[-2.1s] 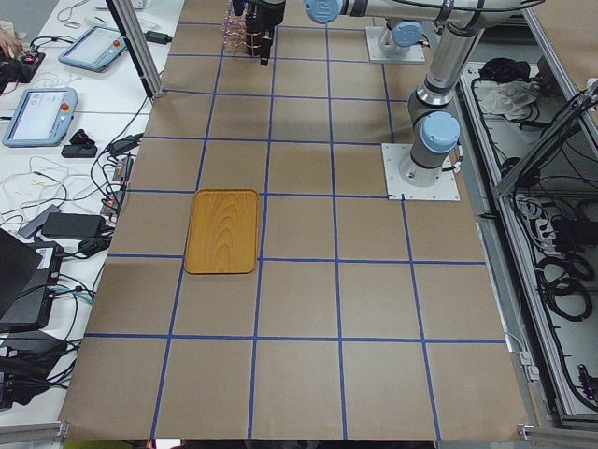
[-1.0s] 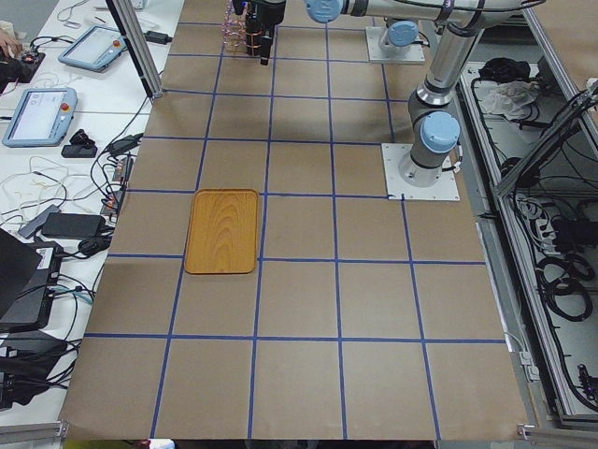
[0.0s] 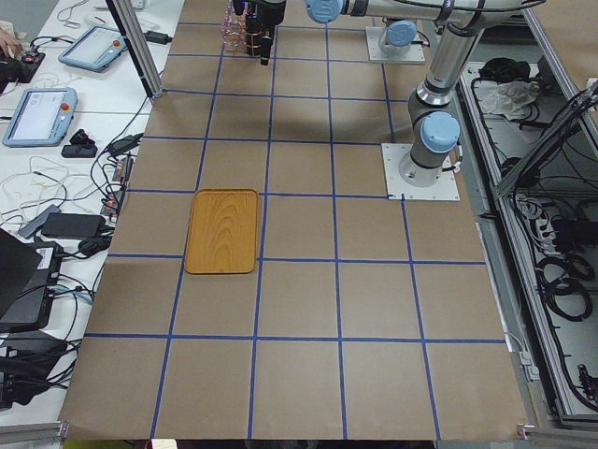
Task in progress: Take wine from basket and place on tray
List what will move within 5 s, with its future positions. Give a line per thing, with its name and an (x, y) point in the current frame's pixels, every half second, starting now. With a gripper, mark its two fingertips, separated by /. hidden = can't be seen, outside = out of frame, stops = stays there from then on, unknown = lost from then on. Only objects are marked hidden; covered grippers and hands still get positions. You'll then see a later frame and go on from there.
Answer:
dark wine bottle: hidden hidden hidden hidden hidden (284, 17) (288, 38) (292, 60) (292, 70) (292, 81) (290, 82)
robot's right gripper: outside outside outside outside outside outside (292, 12)/(293, 6) (297, 40)/(299, 33) (295, 53)/(297, 47) (295, 57)/(297, 51) (294, 59)/(296, 52)

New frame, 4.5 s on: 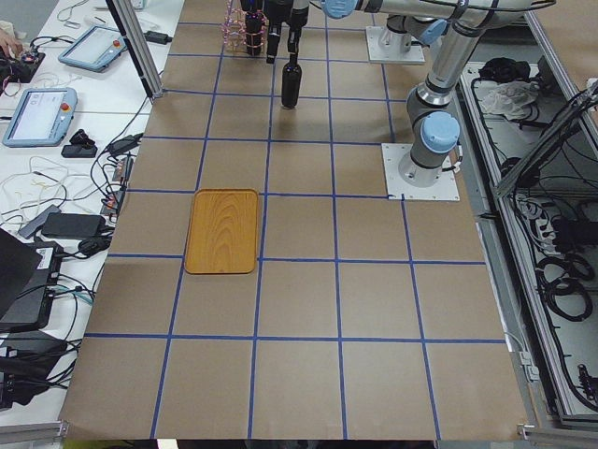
robot's left gripper: (270, 63)/(273, 42) (270, 62)/(273, 42) (270, 63)/(272, 42) (272, 63)/(273, 43) (279, 56)/(278, 37) (287, 61)/(286, 45) (291, 64)/(291, 48) (294, 69)/(295, 55) (290, 68)/(291, 55) stops
robot's right gripper: (295, 57)/(297, 51) (294, 59)/(296, 52) (288, 49)/(292, 32) (278, 8)/outside outside stops

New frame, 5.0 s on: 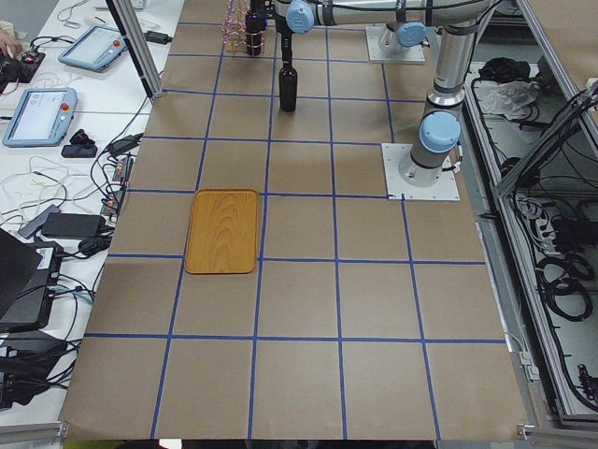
dark wine bottle: (288, 84) (288, 84) (288, 85) (271, 108) (257, 132) (247, 159) (237, 186) (229, 208) stops
robot's left gripper: (287, 67)/(288, 54) (288, 66)/(289, 55) (289, 63)/(289, 57) (276, 59)/(277, 53) (252, 124)/(252, 116) (229, 172)/(231, 163) (223, 190)/(224, 180) (224, 192)/(226, 183) (222, 195)/(227, 174) (232, 159)/(236, 138) (245, 90)/(251, 73)

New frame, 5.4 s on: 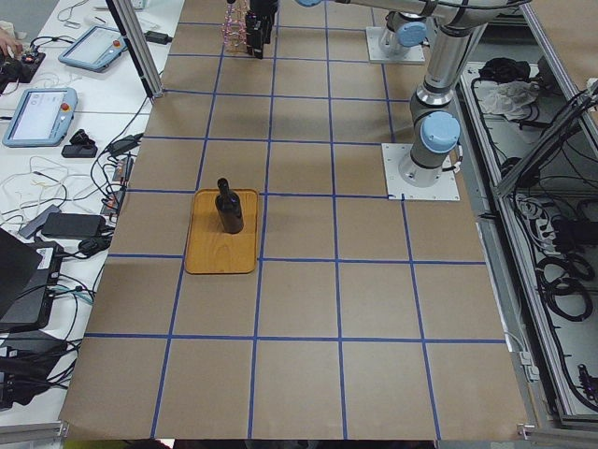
robot's left gripper: (260, 58)/(267, 44) (277, 50)/(280, 35) (287, 57)/(288, 41) (286, 57)/(288, 40) stops

